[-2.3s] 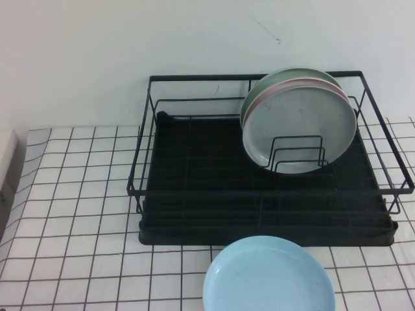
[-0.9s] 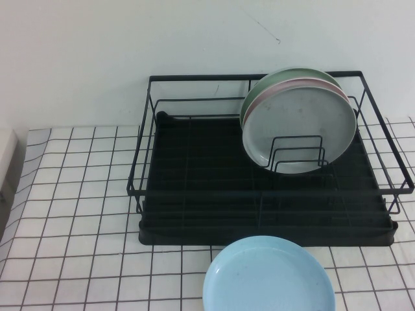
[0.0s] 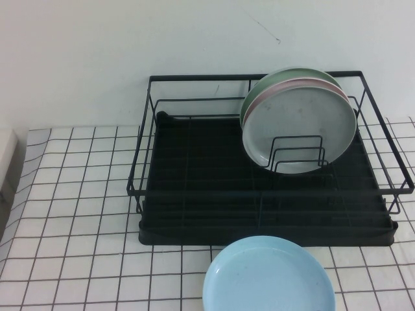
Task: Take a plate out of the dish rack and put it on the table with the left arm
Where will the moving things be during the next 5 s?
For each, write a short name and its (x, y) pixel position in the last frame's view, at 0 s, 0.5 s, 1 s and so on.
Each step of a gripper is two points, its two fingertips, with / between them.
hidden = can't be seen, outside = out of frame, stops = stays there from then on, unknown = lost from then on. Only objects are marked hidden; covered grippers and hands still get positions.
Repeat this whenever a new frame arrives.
grey plate: (300, 130) (300, 130) (300, 130) (300, 130) (301, 130) (305, 129) (306, 130) (305, 132) (300, 110) (282, 82) (263, 57)
robot's left gripper: outside (78, 87)/(78, 87) (213, 95)/(213, 95) (254, 83)/(257, 88) (253, 91)/(260, 108) (252, 106)/(256, 116) (253, 99)/(258, 113) (255, 103)/(257, 108) (262, 68)/(263, 69) (248, 9)/(248, 9) outside

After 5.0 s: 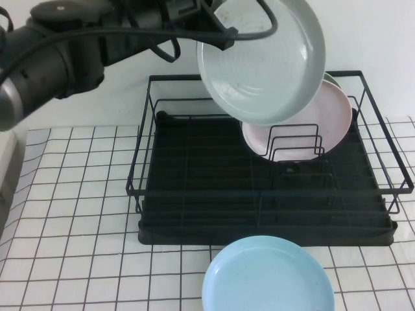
grey plate: (261, 55) (283, 94) (286, 158) (255, 233) (239, 272) (242, 285) (253, 288) (265, 291) (275, 298) (279, 304) (275, 298)
robot's left gripper: outside (241, 8)/(241, 8) (243, 47)/(244, 47) (211, 152)/(211, 152) (196, 195)/(196, 196) (208, 217)/(208, 217) (218, 229)/(219, 229) (226, 226)/(226, 226) (243, 229)/(249, 234) (247, 231)/(248, 232) (254, 248)/(254, 248)

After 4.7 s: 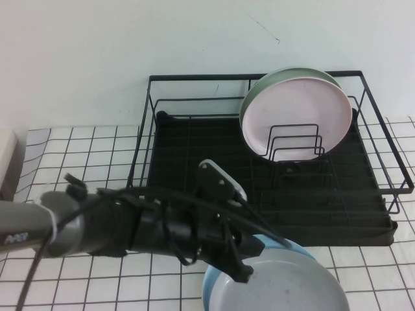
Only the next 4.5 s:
grey plate: (279, 304) (272, 294) (270, 291) stops
robot's left gripper: (253, 239)/(254, 239) (243, 245)/(243, 245) (259, 243)/(259, 244) (258, 154)/(258, 154) (51, 43)/(52, 43) (64, 158)/(65, 158) (2, 151)/(2, 151) outside outside outside

